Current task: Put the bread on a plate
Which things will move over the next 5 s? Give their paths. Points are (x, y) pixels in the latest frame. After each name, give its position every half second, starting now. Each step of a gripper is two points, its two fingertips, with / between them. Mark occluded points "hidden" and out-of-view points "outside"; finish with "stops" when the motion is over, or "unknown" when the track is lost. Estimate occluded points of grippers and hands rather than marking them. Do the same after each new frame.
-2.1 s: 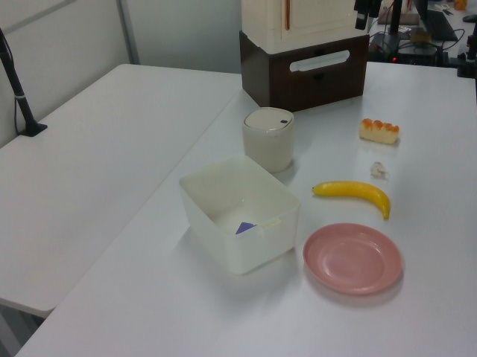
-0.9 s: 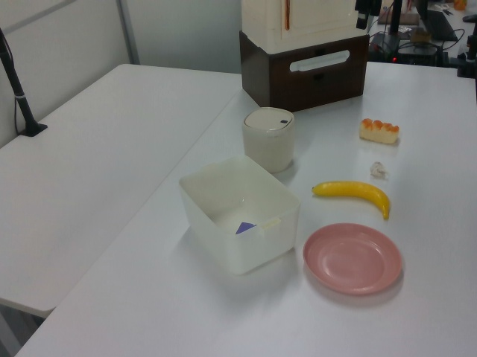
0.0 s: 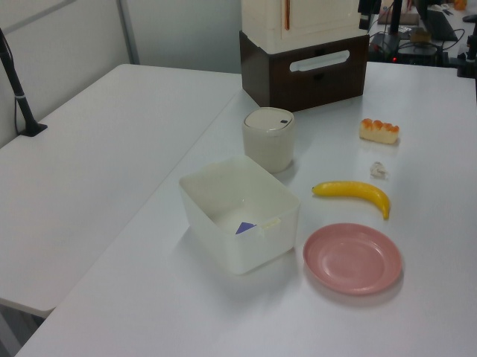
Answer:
bread roll with orange top: (379, 132) (379, 132) (379, 132) (379, 132) (379, 132) (379, 132) (380, 132) (378, 132) (378, 132) (373, 126) (352, 103)
gripper: (375, 13)/(364, 28) (375, 14)/(364, 29) (375, 14)/(364, 29) (377, 27)/(366, 43) (392, 63)/(384, 83) (395, 96)/(389, 117) (396, 102)/(391, 124) (393, 116)/(391, 138) (393, 128)/(392, 140) (387, 128)/(386, 130) (367, 108)/(367, 108)

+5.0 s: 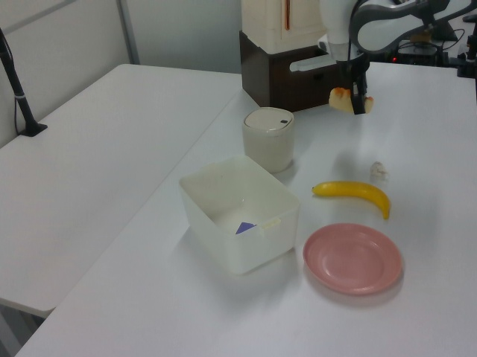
bread roll with orange top: (351, 101) (337, 137) (340, 184) (347, 221) (345, 242) stops
gripper: (365, 108)/(365, 108) (349, 144)/(349, 144) (355, 191)/(355, 191) (366, 224)/(366, 225) (367, 207)/(370, 238) (356, 173)/(353, 207) (354, 83)/(338, 102) (377, 14)/(356, 23) (380, 6)/(358, 10) stops

